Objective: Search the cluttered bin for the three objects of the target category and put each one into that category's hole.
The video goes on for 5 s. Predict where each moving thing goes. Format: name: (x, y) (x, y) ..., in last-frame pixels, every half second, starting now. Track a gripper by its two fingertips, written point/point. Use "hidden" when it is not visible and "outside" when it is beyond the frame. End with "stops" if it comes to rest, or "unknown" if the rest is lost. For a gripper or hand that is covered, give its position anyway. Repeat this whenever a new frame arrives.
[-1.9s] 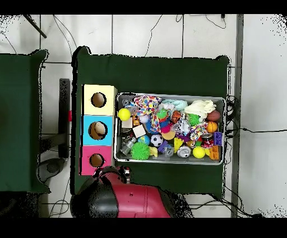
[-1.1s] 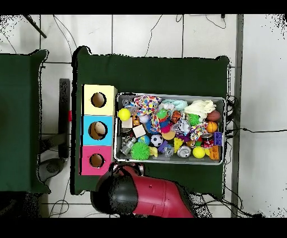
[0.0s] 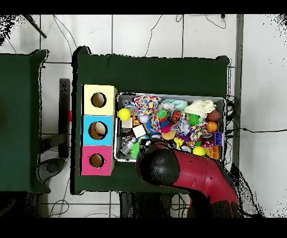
gripper: (154, 140)/(164, 140) (153, 133)/(164, 133) (152, 124)/(161, 123) (149, 119)/(159, 118) (147, 118)/(156, 117) (144, 118)/(153, 116) (145, 117)/(154, 116) (146, 117)/(154, 115) (168, 115)/(178, 115) (190, 116)/(200, 116) (187, 121)/(196, 121)

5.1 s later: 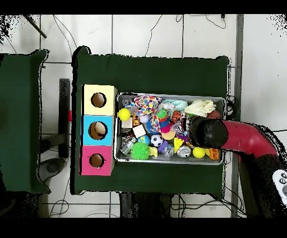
gripper: (187, 121)/(196, 121) (186, 125)/(194, 124) (184, 126)/(192, 126) (182, 127)/(191, 127) (183, 125)/(192, 124) (182, 120)/(190, 120) (173, 118)/(182, 117) (164, 118)/(173, 117) (165, 117)/(173, 116) (167, 114)/(176, 112) (171, 112)/(179, 111)

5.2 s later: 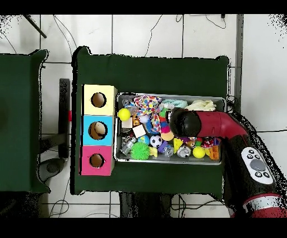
gripper: (172, 113)/(180, 112) (173, 115)/(182, 114) (174, 114)/(182, 113) (172, 112)/(180, 111) (173, 112)/(178, 111) (175, 111)/(175, 111) (170, 112)/(178, 111) (173, 113)/(181, 112) (178, 114)/(186, 113) (179, 115)/(187, 115) (179, 117)/(187, 116)

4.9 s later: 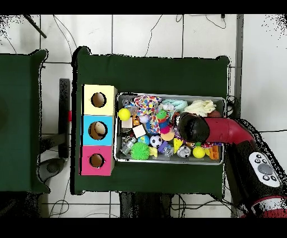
gripper: (179, 116)/(187, 115) (179, 117)/(187, 116) (177, 120)/(185, 119) (172, 123)/(181, 121) (169, 125)/(177, 123) (169, 124)/(177, 123) (173, 124)/(181, 123) (172, 123)/(180, 122) (173, 121)/(176, 121) (175, 120)/(175, 120) (175, 118)/(175, 118)

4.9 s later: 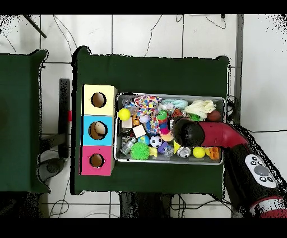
orange striped plush tiger: (177, 114) (177, 108) (176, 107) (169, 115) (157, 126) (141, 137) (124, 149) (119, 154) (117, 157) (113, 159) (107, 162)
gripper: (175, 119)/(175, 119) (176, 112)/(176, 112) (175, 111)/(175, 111) (169, 119)/(169, 119) (156, 131)/(156, 131) (140, 141)/(140, 141) (122, 153)/(122, 153) (115, 158)/(115, 158) (114, 161)/(114, 161) (109, 162)/(109, 162) (102, 166)/(102, 166)

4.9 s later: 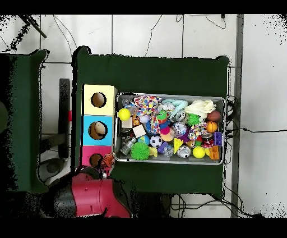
orange striped plush tiger: (108, 161) (105, 164) (105, 168) (105, 171) (102, 172) (95, 167) (91, 159) (94, 153) (98, 151) (97, 154) (93, 162)
gripper: (104, 165)/(104, 165) (101, 168)/(101, 168) (101, 172)/(101, 172) (101, 175)/(101, 175) (97, 176)/(97, 176) (91, 172)/(91, 172) (85, 162)/(85, 162) (89, 156)/(89, 156) (96, 152)/(96, 152) (94, 156)/(94, 156) (89, 166)/(89, 166)

